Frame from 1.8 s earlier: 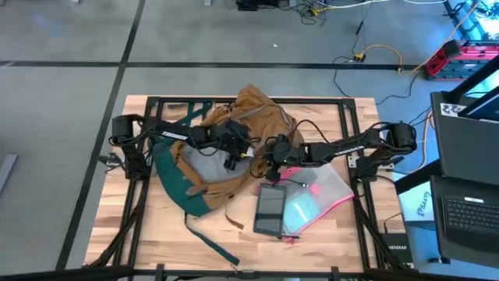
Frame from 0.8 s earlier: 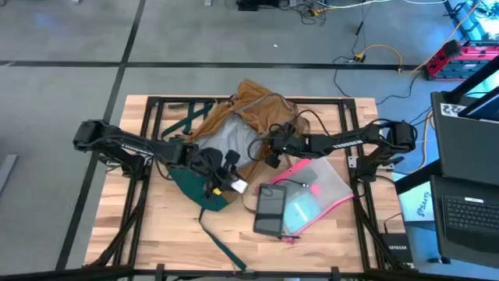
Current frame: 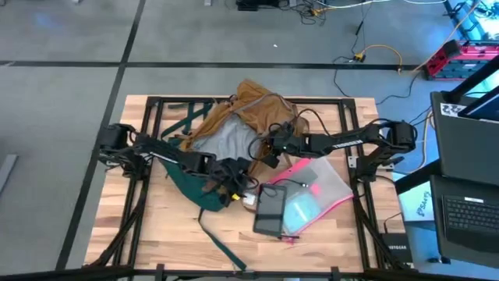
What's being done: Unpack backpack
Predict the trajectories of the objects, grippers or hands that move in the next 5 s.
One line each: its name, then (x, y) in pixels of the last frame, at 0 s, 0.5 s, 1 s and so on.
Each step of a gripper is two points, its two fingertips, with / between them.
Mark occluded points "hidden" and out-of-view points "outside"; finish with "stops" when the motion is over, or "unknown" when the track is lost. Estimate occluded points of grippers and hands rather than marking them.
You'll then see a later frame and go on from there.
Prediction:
brown and green backpack: (232, 143) (232, 143) (236, 129) (240, 119) stops
white charger plug: (249, 199) (249, 200) (248, 201) (247, 201) (247, 201) (247, 201) (247, 201) (243, 200) (238, 200) stops
black tablet: (270, 210) (270, 210) (270, 210) (270, 210) (270, 210) (270, 210) (270, 210) (265, 211) (258, 213) (254, 214) (254, 214)
black charging cable: (279, 208) (279, 208) (279, 208) (279, 208) (279, 208) (279, 208) (279, 208) (276, 208) (272, 209) stops
left gripper: (254, 188)/(243, 202) (229, 190)/(219, 201) (216, 169)/(211, 178) (214, 151)/(212, 159) (223, 157)/(220, 170) (234, 169)/(232, 184) (239, 172)/(238, 186) (239, 177)/(239, 187) (238, 184)/(238, 188) (237, 192)/(236, 194) (243, 200)/(242, 203)
right gripper: (260, 137)/(260, 140) (260, 138)/(260, 141) (260, 138)/(260, 141) (260, 141)/(260, 148) (258, 163)/(258, 170) (273, 174)/(272, 181) (284, 189)/(284, 195) (278, 192)/(278, 197) (269, 193)/(268, 197) (259, 190)/(259, 194) (252, 187)/(252, 190)

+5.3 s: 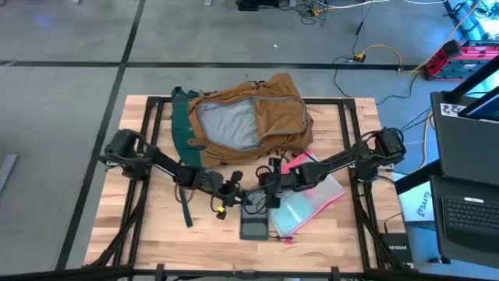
white charger plug: (235, 200) hidden hidden (210, 192) (198, 186) hidden hidden hidden hidden hidden hidden
black tablet: (254, 214) (254, 214) (245, 208) (230, 198) (221, 189) stops
clear pouch with pink trim: (299, 194) (299, 194) (299, 196) (293, 197) (285, 197) (282, 196) (281, 196) (283, 195) (285, 193) (286, 190) (287, 187)
black charging cable: (269, 209) (269, 209) (262, 208) (253, 207) (247, 204) (247, 204) (247, 204) (248, 204) (249, 203) (250, 200) (250, 194)
left gripper: (253, 201)/(251, 205) (263, 198)/(257, 212) (254, 198)/(247, 210) (237, 192)/(233, 201) (233, 189)/(229, 197) (244, 202)/(242, 206) (252, 207)/(246, 218) (259, 207)/(251, 217) (263, 206)/(255, 216) (263, 200)/(257, 210) (263, 196)/(260, 200)
right gripper: (249, 190)/(249, 193) (253, 188)/(253, 191) (259, 185)/(259, 188) (263, 181)/(264, 185) (268, 185)/(269, 189) (272, 198)/(274, 201) (272, 197)/(274, 206) (270, 188)/(274, 215) stops

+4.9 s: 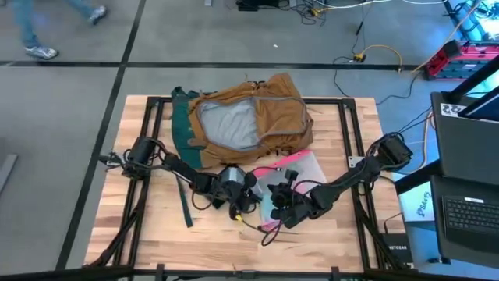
clear pouch with pink trim: (287, 189) (289, 180) stops
black charging cable: (250, 197) (250, 184) stops
left gripper: (263, 199)/(260, 203) (262, 185)/(260, 188) (262, 178)/(260, 182) (261, 178)/(260, 181) (261, 178)/(259, 182) (259, 181)/(257, 188) (257, 194)/(252, 206) (255, 205)/(251, 213) (260, 199)/(255, 208) stops
right gripper: (267, 186)/(271, 215) (266, 195)/(269, 211) (263, 202)/(264, 207) (259, 204)/(260, 210) (256, 204)/(256, 214) (259, 201)/(257, 211) stops

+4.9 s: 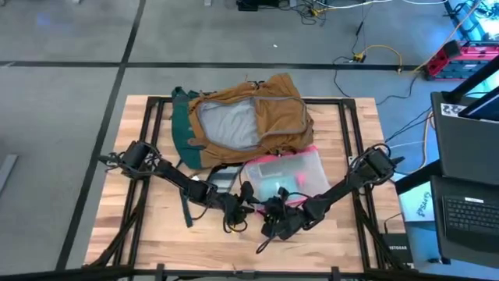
left gripper: (261, 202)/(255, 211) (260, 202)/(254, 210) (260, 201)/(254, 209) (260, 197)/(255, 205) (260, 197)/(258, 200) (261, 199)/(260, 201) (262, 198)/(260, 201) (261, 200)/(260, 202) (261, 200)/(259, 203) (260, 200)/(258, 202) (253, 197)/(251, 200)
right gripper: (260, 202)/(257, 210) (260, 202)/(257, 210) (257, 204)/(253, 212) (256, 205)/(253, 213) (259, 217)/(257, 226) (263, 210)/(260, 218) (264, 206)/(259, 211) (261, 208)/(260, 210) (259, 210)/(257, 213) (257, 209)/(255, 212) (256, 205)/(254, 208)

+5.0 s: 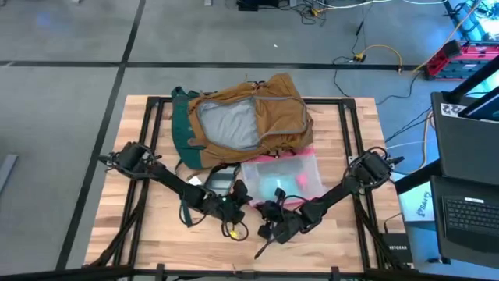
clear pouch with pink trim: (282, 179) (274, 184) (274, 184) (274, 183) (276, 185) (277, 184) (278, 182) (277, 182) (276, 181) (275, 181) (272, 181)
left gripper: (253, 197)/(251, 200) (241, 199)/(239, 201) (241, 198)/(239, 201) (241, 197)/(239, 200) (248, 200)/(247, 202) (250, 199)/(249, 202) (251, 199)/(249, 201) (251, 199)/(249, 202) (251, 200)/(249, 202) (249, 200)/(248, 202) (242, 196)/(240, 199)
right gripper: (256, 205)/(254, 208) (257, 208)/(256, 210) (260, 207)/(258, 209) (260, 210)/(257, 212) (251, 214)/(250, 221) (251, 212)/(249, 221) (256, 207)/(249, 217) (257, 205)/(250, 214) (256, 205)/(251, 211) stops

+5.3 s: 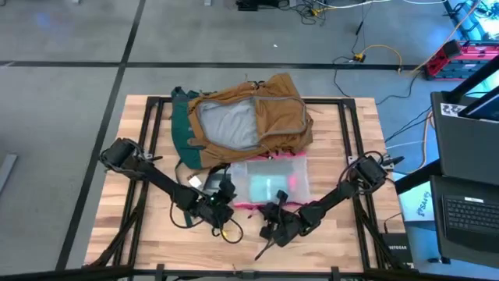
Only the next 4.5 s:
left gripper: (237, 194)/(235, 197) (234, 195)/(233, 197) (234, 195)/(232, 197) (239, 198)/(237, 200) (241, 199)/(239, 201) (241, 199)/(240, 201) (242, 199)/(240, 201) (243, 202)/(242, 204) (245, 204)/(243, 207) (246, 206)/(244, 208)
right gripper: (258, 207)/(257, 209) (270, 207)/(268, 209) (283, 207)/(281, 209) (270, 207)/(267, 212) (253, 204)/(250, 214) (252, 201)/(247, 213) (251, 199)/(247, 212) (250, 200)/(246, 213) stops

